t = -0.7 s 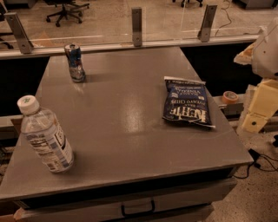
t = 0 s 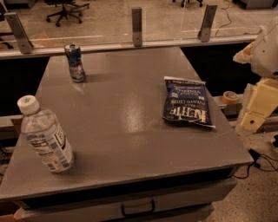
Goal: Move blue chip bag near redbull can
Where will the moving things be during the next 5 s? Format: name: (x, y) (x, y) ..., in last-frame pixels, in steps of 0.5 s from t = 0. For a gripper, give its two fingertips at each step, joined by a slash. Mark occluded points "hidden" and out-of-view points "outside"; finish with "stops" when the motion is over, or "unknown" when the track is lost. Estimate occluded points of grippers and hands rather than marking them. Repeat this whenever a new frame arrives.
blue chip bag: (187, 102) (187, 102) (187, 102) (187, 102) (187, 102) (189, 98) (191, 93) (195, 85) (201, 70) (178, 66) (161, 64)
robot gripper: (241, 132)/(234, 59) (218, 122)/(217, 64) (208, 118)/(211, 67) (202, 118)/(209, 73) (192, 119)/(201, 85) (193, 110)/(199, 88) (194, 102)/(198, 90) (198, 91)/(199, 86) (205, 77)/(207, 72) (180, 73)/(183, 68) (164, 70)/(166, 66)

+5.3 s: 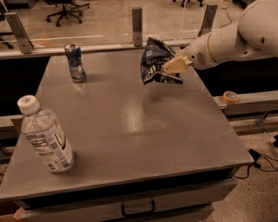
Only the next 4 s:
blue chip bag: (159, 62) (144, 61) (126, 60) (113, 64) (106, 68) (105, 69) (108, 70) stops
robot gripper: (162, 69)/(165, 65) (147, 67)/(149, 63) (129, 64)/(131, 60) (115, 67)/(117, 63) (108, 70)/(110, 65) (104, 72)/(110, 63) (98, 75)/(114, 57) (122, 67)/(135, 53) (157, 56)/(167, 47)

